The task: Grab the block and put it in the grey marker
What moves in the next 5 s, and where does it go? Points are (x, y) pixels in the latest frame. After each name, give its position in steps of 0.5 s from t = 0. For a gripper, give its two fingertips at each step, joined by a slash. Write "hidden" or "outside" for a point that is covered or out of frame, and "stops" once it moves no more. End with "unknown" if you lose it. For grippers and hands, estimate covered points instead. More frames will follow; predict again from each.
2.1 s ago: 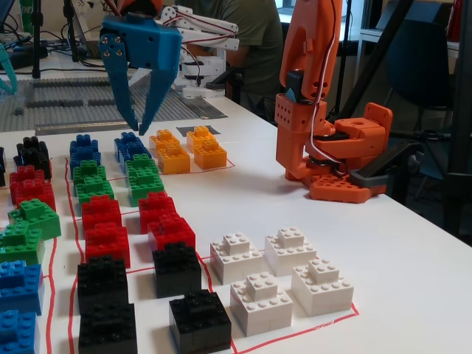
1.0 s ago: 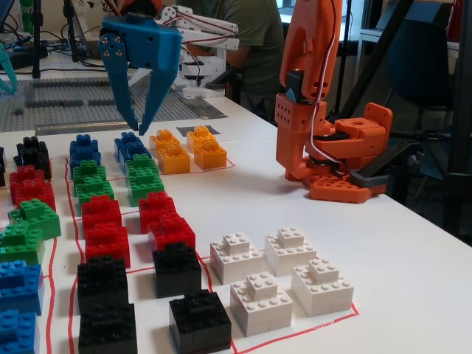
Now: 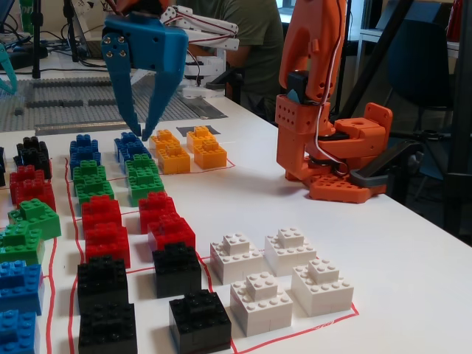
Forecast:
gripper: (144, 142)/(144, 142) (186, 139)/(186, 139) (243, 133)/(243, 133) (268, 147)/(268, 147) (281, 192)/(280, 192) (285, 203)/(248, 205) (304, 207)/(266, 210) (304, 226)/(262, 229) (318, 233)/(277, 237) (317, 241)/(276, 246) (319, 253)/(284, 257)

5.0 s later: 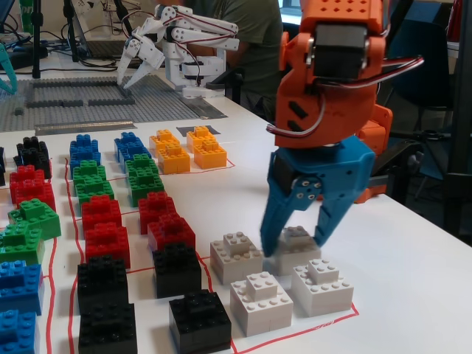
white lego block: (296, 251) (307, 250) (300, 226) (240, 149) (190, 96) (187, 93) (194, 100) (196, 114) (201, 117) (202, 119) (201, 121)
gripper: (319, 253)/(284, 257) (325, 256)/(299, 259) (317, 230)/(292, 236) (259, 158)/(239, 165) (187, 102)/(170, 103) (188, 93)/(172, 94) (202, 107)/(187, 107) (201, 117)/(187, 117) (207, 119)/(194, 120) (211, 121)/(197, 122) (211, 121)/(193, 123)

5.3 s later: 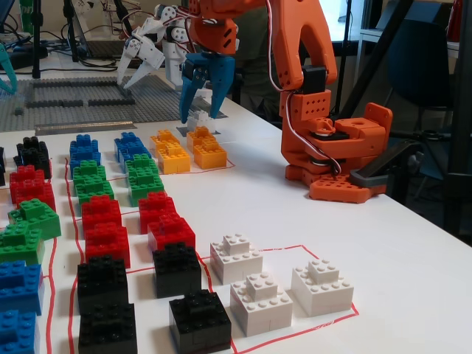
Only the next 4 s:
gripper: (210, 121)/(192, 122) (214, 82)/(200, 83) (203, 78)/(203, 78) (176, 111)/(176, 111) (181, 124)/(181, 124) (162, 121)/(162, 121) (173, 129)/(173, 129) (176, 133)/(176, 133) (166, 147)/(166, 147)

